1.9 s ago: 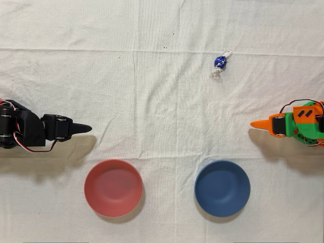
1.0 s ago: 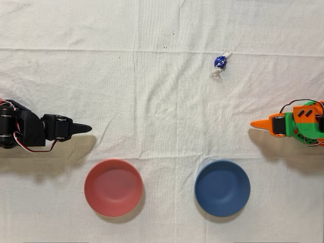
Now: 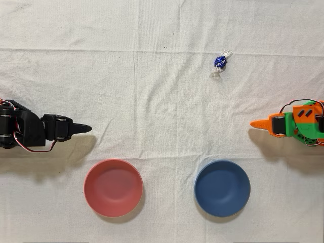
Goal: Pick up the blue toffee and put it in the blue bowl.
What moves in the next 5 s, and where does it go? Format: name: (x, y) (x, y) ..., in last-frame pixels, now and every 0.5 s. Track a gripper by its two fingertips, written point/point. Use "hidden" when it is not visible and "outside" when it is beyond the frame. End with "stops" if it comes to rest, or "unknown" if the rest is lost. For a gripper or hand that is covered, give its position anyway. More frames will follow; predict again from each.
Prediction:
gripper: (247, 125)/(247, 125) (247, 127)/(247, 127) (247, 126)/(247, 126) (257, 126)/(257, 126) (258, 115)/(258, 115) (252, 80)/(252, 80) (248, 55)/(248, 55) (238, 49)/(238, 49) (233, 49)/(242, 62) (229, 53)/(241, 64) (223, 57)/(236, 67)

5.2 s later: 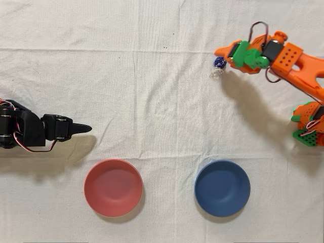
blue wrapped toffee: (220, 63) (220, 63) (219, 62) (219, 61) (221, 62) (224, 74) (222, 105) (221, 137) (223, 171) (224, 198) (216, 197)
gripper: (221, 59)/(234, 69) (215, 59)/(228, 68) (212, 61)/(224, 70) (213, 59)/(223, 66) (214, 58)/(221, 64) (220, 61)/(228, 65) (221, 85)/(229, 86) (215, 132)/(221, 129) (220, 193)/(225, 185) (220, 204)/(224, 197) (220, 203)/(231, 187)

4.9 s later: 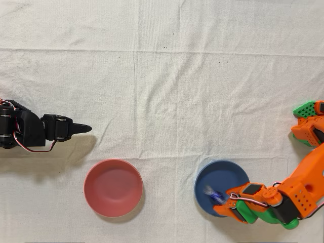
gripper: (220, 204)/(228, 192) (223, 203)/(237, 184) (225, 194)/(231, 185) (234, 167)/(234, 167) (243, 135)/(243, 135) (244, 124)/(244, 124) (247, 128)/(247, 128) (244, 126)/(244, 126) (246, 126)/(246, 126) stops

